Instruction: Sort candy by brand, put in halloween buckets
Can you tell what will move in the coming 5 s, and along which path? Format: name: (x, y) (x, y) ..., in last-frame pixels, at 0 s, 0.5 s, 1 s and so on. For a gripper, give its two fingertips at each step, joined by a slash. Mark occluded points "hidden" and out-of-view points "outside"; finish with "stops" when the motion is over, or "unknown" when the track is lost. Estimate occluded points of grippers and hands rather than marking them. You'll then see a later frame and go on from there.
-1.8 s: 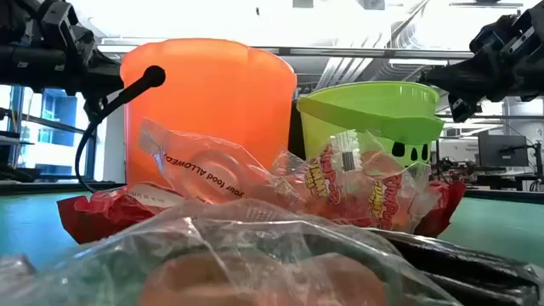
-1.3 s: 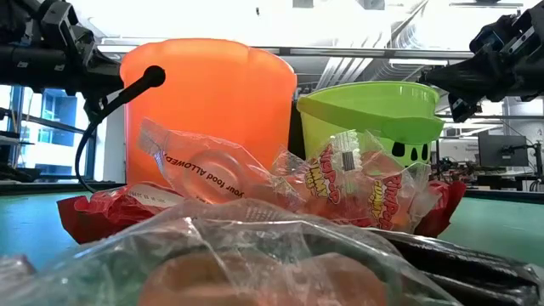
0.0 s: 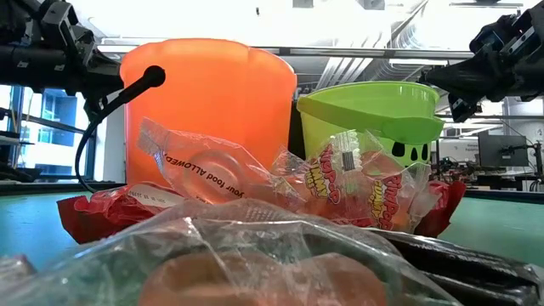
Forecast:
robot's right gripper: (428, 78)/(428, 78) (428, 78)/(428, 78) (428, 78)/(428, 78) (428, 78)/(428, 78) (427, 79)/(426, 79) (435, 19)/(435, 19) outside outside outside (378, 143)/(402, 165) (360, 145)/(383, 162)

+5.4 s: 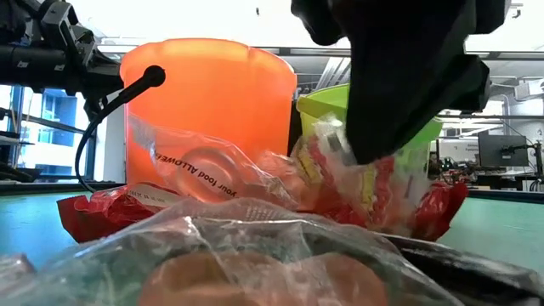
Push Pop gummy candy: (384, 189) (376, 118) (367, 48) hidden hidden hidden hidden hidden hidden hidden hidden
Push Pop gummy candy: (320, 167) (314, 169) (308, 172) stops
robot's left gripper: (144, 67)/(144, 67) (144, 67)/(144, 67) (144, 67)/(144, 67) (144, 67)/(144, 67) (145, 40)/(144, 39) (208, 64)/(213, 49) (235, 152)/(246, 141) (235, 181)/(247, 173) (242, 180)/(252, 172) (248, 180)/(259, 174) (249, 186)/(259, 182)
robot's right gripper: (360, 173)/(363, 175) outside (363, 57)/(363, 57) (360, 83)/(367, 88) (340, 23)/(358, 45) (373, 54)/(388, 60) (362, 72)/(373, 85) (348, 67)/(363, 82) (342, 66)/(360, 81) (340, 64)/(357, 79) (339, 63)/(356, 78)

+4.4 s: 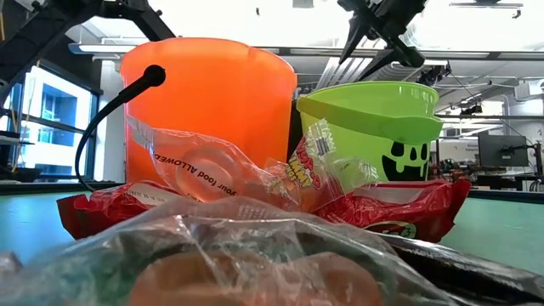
green halloween bucket: (369, 141) (369, 141) (369, 141) (369, 141) (369, 141) (369, 141) (369, 141) (366, 142) (360, 143) (354, 144) (351, 145)
robot's left gripper: (246, 180)/(257, 173) (247, 187)/(258, 182) (244, 171)/(245, 171) (268, 75)/(268, 74) (350, 13)/(350, 13) (372, 60)/(376, 41) outside outside outside outside outside
robot's right gripper: (340, 64)/(357, 79) (340, 64)/(356, 79) (339, 60)/(355, 75) (343, 28)/(356, 43) (344, 28)/(356, 43) (350, 5)/(358, 25) outside (477, 5)/outside (357, 171)/(412, 197) (355, 189)/(406, 212) (381, 204)/(397, 211)

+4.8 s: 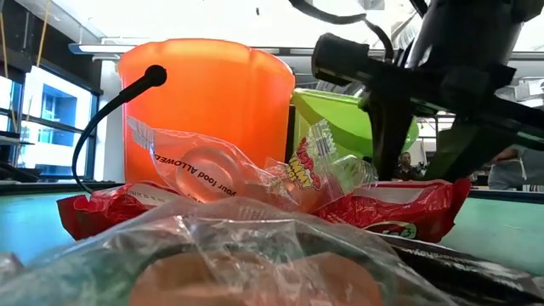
Push Pop gummy candy: (308, 172) (319, 184) (330, 195) (338, 205) stops
red KitKat bar: (391, 212) (403, 214) (415, 215) (425, 216) stops
robot's left gripper: outside outside outside outside outside outside (231, 62)/(239, 47) (226, 66)/(235, 52) (226, 66)/(234, 52) (222, 57)/(230, 42) (222, 55)/(231, 42)
robot's right gripper: (375, 207)/(407, 220) (412, 161)/(413, 162) (381, 6)/(381, 6) (364, 68)/(364, 68) (355, 72)/(373, 82) (355, 64)/(379, 76) (335, 131)/(350, 141) (337, 178)/(351, 187) (338, 192)/(348, 196) (354, 170)/(354, 170) (343, 68)/(343, 68)

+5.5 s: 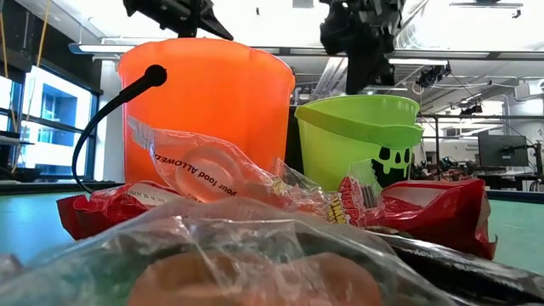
orange gummy in clear printed wrapper: (210, 171) (210, 171) (210, 171) (210, 171) (210, 171) (216, 170) (229, 141) (261, 27) (342, 3) hidden hidden
robot's left gripper: (227, 46)/(232, 31) (233, 18)/outside outside (160, 20)/(54, 20) (198, 97)/(101, 120) (232, 95)/(129, 121) (228, 104)/(204, 110) outside (344, 0)/(344, 0) outside outside
robot's right gripper: (349, 95)/(350, 96) (382, 84)/(386, 102) (434, 30)/(429, 47) (434, 26)/(430, 43) (429, 28)/(427, 44) (424, 30)/(423, 44) (423, 30)/(422, 44) (418, 31)/(419, 44) (404, 32)/(408, 44) (396, 35)/(402, 47) (401, 32)/(406, 47)

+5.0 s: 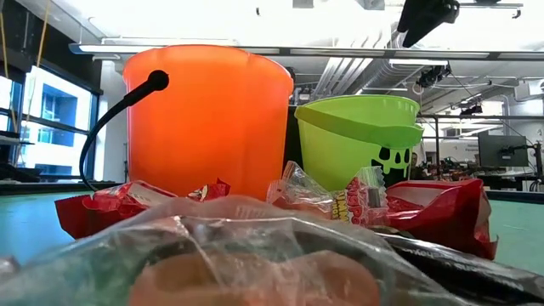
robot's left gripper: outside outside (242, 2)/outside (229, 71)/(234, 57) (222, 84)/(227, 69) (225, 80)/(230, 65) (226, 78)/(232, 62) (228, 75)/(232, 59) (229, 69)/(231, 52) (230, 70)/(231, 53) (250, 102)/(258, 89)
robot's right gripper: (401, 32)/(406, 47) (401, 32)/(405, 46) (364, 40)/(376, 54) (338, 126)/(349, 133) (334, 178)/(335, 179) (328, 188)/(326, 187) (344, 171)/(344, 172) (356, 57)/(356, 57) (360, 80)/(362, 85) (357, 59)/(363, 89) (361, 56)/(365, 79)

